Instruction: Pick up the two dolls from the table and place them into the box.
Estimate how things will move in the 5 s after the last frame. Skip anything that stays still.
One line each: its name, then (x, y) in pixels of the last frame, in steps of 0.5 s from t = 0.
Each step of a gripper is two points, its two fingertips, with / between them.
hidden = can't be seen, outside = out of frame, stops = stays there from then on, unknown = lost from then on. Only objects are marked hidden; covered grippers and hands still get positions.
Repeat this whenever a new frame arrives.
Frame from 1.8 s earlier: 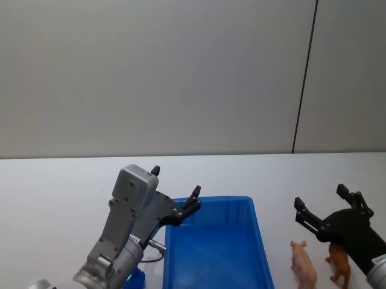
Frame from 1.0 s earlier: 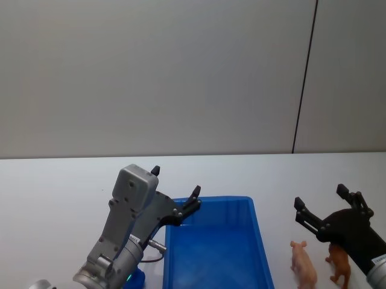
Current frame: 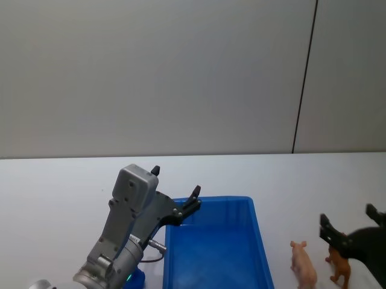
brown toy lion: (338, 258) (338, 258) (338, 258) (338, 257) (336, 255) (332, 247) (316, 221) (280, 211) (239, 242) (217, 261) (217, 261)
robot's right gripper: (323, 219)/(366, 209) (346, 244)/outside (345, 257)/outside (335, 263)/(376, 258) (332, 269)/(356, 266) (330, 264)/(341, 263) (314, 234)/(325, 231) (272, 220)/(283, 216) (239, 225)/(252, 220) (231, 228)/(259, 215) (255, 222)/(292, 209)

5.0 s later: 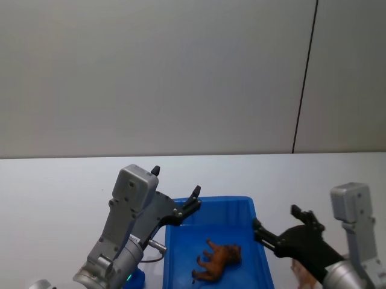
pink toy pig: (303, 266) (303, 266) (303, 266) (303, 266) (303, 262) (299, 245) (280, 217) (238, 240) (239, 242) stops
robot's right gripper: (255, 222)/(292, 209) (284, 237)/(323, 226) (292, 256)/(331, 246) (288, 271)/(324, 262) (292, 273)/(311, 268) (295, 256)/(310, 253) (273, 228)/(287, 223) (235, 219)/(253, 211) (228, 221)/(262, 209) (259, 220)/(297, 211) (279, 222)/(319, 214)

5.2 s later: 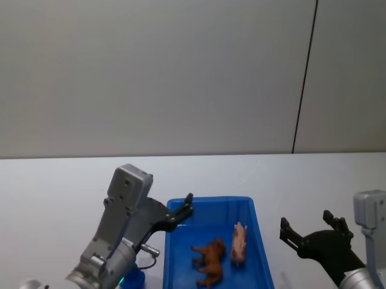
blue pawn-shaped toy: (131, 277) (131, 277) (131, 277) (131, 277) (131, 277) (133, 276) (139, 263) (147, 238) (175, 216) (209, 210) (244, 277)
robot's left gripper: (149, 178)/(187, 197) (126, 203)/(164, 219) (110, 228)/(148, 242) (109, 247)/(145, 262) (115, 260)/(145, 272) (126, 263)/(138, 269) (131, 256)/(138, 259) (139, 228)/(143, 230) (173, 202)/(175, 203) (202, 190)/(214, 198) (207, 183)/(234, 201)

